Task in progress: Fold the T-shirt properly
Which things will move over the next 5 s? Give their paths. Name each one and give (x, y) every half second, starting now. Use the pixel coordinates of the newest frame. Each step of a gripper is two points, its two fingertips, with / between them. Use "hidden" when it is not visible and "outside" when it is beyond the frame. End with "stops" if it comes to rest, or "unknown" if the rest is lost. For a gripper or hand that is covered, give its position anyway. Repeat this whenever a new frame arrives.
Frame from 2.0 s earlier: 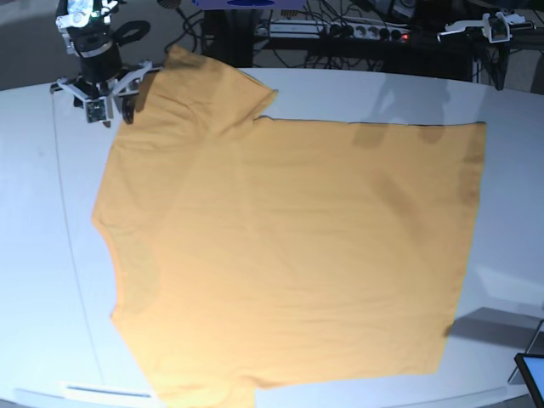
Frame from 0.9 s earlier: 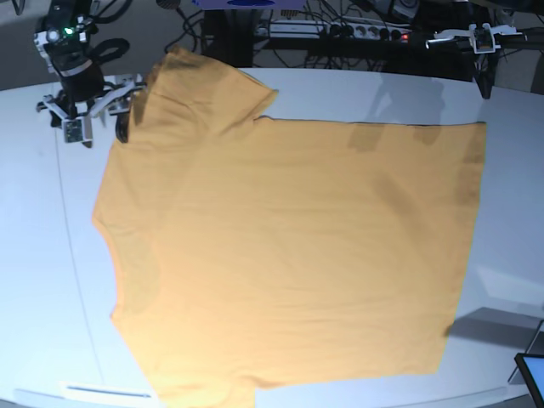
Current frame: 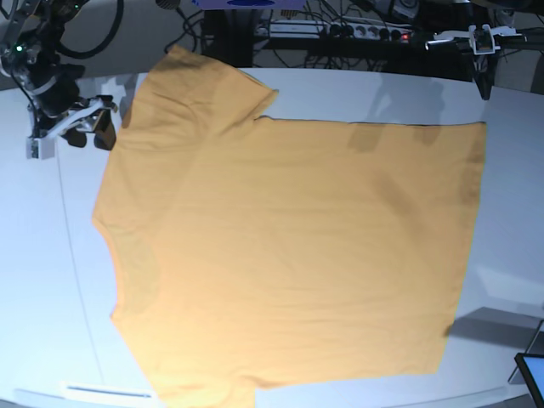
robot's left gripper: (487, 94)/(487, 94) (485, 86)/(485, 86) (486, 86)/(486, 86) (488, 86)/(488, 87) (499, 85)/(498, 85) (498, 85)/(498, 85) (498, 85)/(498, 85) (496, 77)/(496, 77) (512, 92)/(491, 100) (492, 121)/(472, 127) (492, 112)/(476, 121)
robot's right gripper: (107, 147)/(84, 143) (132, 143)/(111, 139) (133, 148)/(112, 143) (121, 155)/(101, 150) (130, 154)/(111, 148) (139, 148)/(120, 144) (162, 152)/(143, 150) (152, 148)/(151, 147) stops

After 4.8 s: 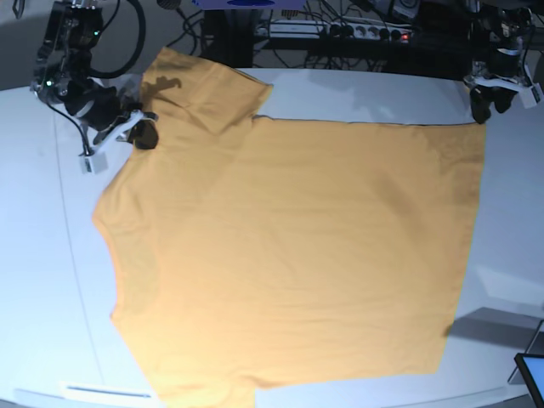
orange T-shirt: (274, 238) (274, 238) (274, 238) (274, 238) (272, 236) (267, 229) (266, 218) (272, 216) (280, 236) (285, 252) (286, 261)
robot's left gripper: (491, 110)/(473, 119) (493, 118)/(477, 128) (466, 139)/(449, 146) (450, 141)/(440, 145) (442, 140)/(442, 140) (435, 125)/(434, 125) (431, 109)/(431, 109) (469, 104)/(468, 104) (489, 137)/(489, 137) (499, 173)/(498, 173) (496, 193)/(495, 193)
robot's right gripper: (151, 145)/(150, 145) (151, 146)/(150, 146) (151, 146)/(150, 146) (151, 146)/(150, 146) (150, 146)/(149, 145) (122, 144)/(121, 144) (119, 136)/(118, 136) (122, 147)/(121, 147) (123, 173)/(122, 173) (120, 202)/(119, 202) (141, 229)/(140, 229)

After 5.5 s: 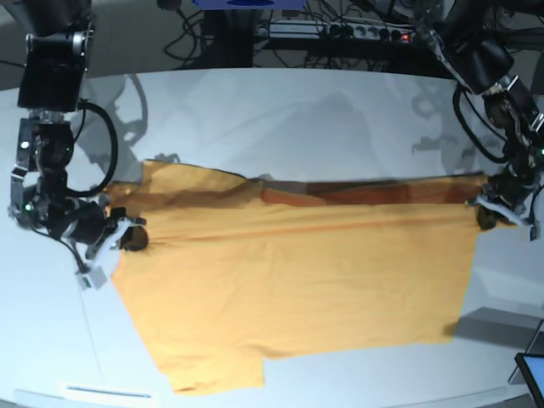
robot's left gripper: (482, 221)/(481, 221) (472, 222)/(471, 222) (495, 222)/(459, 235) (500, 172)/(457, 173) (492, 148)/(449, 148) (492, 145)/(449, 145) stops
robot's right gripper: (140, 244)/(139, 244) (150, 256)/(142, 256) (147, 272)/(121, 272) (157, 213)/(130, 218) (149, 185)/(123, 187) (149, 182)/(124, 182) (157, 181)/(140, 180) (152, 176)/(151, 176) (152, 189)/(151, 190) (158, 239)/(157, 240) (181, 268)/(180, 268)

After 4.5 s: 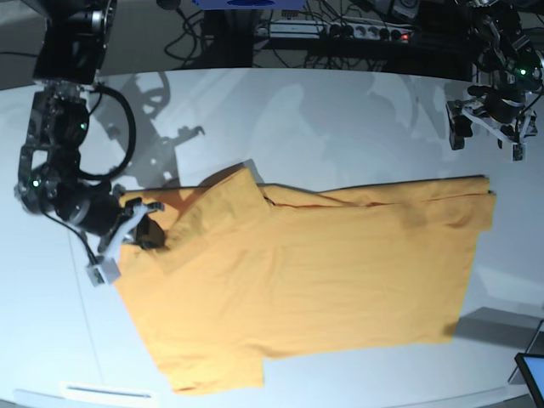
robot's left gripper: (493, 143)/(450, 143) (492, 143)/(450, 143) (492, 138)/(449, 138) (491, 131)/(448, 130) (490, 128)/(447, 127) (490, 124)/(447, 123) (489, 119)/(447, 117) (489, 120)/(447, 118) (489, 120)/(446, 118) (468, 136)/(424, 130) (461, 155)/(414, 146)
robot's right gripper: (158, 239)/(157, 240) (181, 268)/(180, 268) (226, 285)/(225, 286) (222, 319)/(221, 319) (228, 332)/(227, 332) (238, 348)/(237, 347) (217, 371)/(216, 371) (204, 354)/(203, 354) (212, 358)/(177, 349) (171, 308)/(135, 302) (144, 254)/(123, 234)

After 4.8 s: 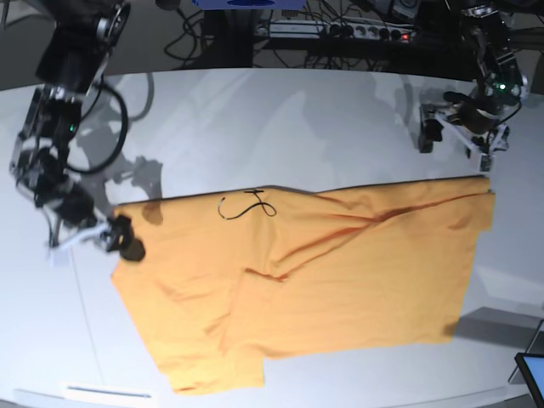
robot's left gripper: (458, 150)/(415, 143) (496, 126)/(449, 125) (534, 127)/(488, 127) (542, 125)/(499, 118) (539, 132)/(496, 131) (540, 119)/(512, 132) (514, 124)/(496, 137) (497, 136)/(480, 147) (484, 143)/(467, 155) (496, 156)/(490, 157) (512, 174)/(512, 174)
robot's right gripper: (138, 259)/(114, 243) (143, 233)/(123, 210) (152, 226)/(135, 199) (142, 217)/(129, 189) (143, 214)/(130, 186) (143, 211)/(130, 184) (142, 207)/(130, 181) (143, 206)/(131, 180) (145, 209)/(136, 181) (134, 191)/(134, 190) (157, 226)/(157, 226)

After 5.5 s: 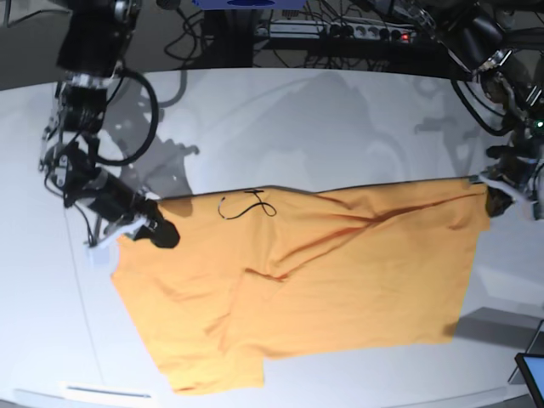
orange T-shirt: (292, 275) (292, 275) (291, 275) (288, 267) (282, 245) (279, 221) (280, 206) (279, 199) (280, 194) (284, 191) (285, 190)
robot's left gripper: (485, 212)/(485, 212) (452, 213)/(452, 213) (440, 217)/(440, 217) (439, 199)/(439, 199) (440, 183)/(440, 183) (441, 153)/(441, 153) (437, 131)/(437, 131) (437, 124)/(437, 124) (440, 121)/(440, 121) (454, 126)/(454, 126) (456, 123)/(456, 123)
robot's right gripper: (173, 243)/(173, 243) (181, 253)/(181, 253) (183, 244)/(183, 244) (172, 234)/(172, 234) (150, 184)/(149, 184) (150, 168)/(150, 168) (149, 156)/(149, 156) (148, 144)/(148, 144) (148, 143)/(148, 143) (146, 150)/(146, 150) (144, 172)/(143, 172)

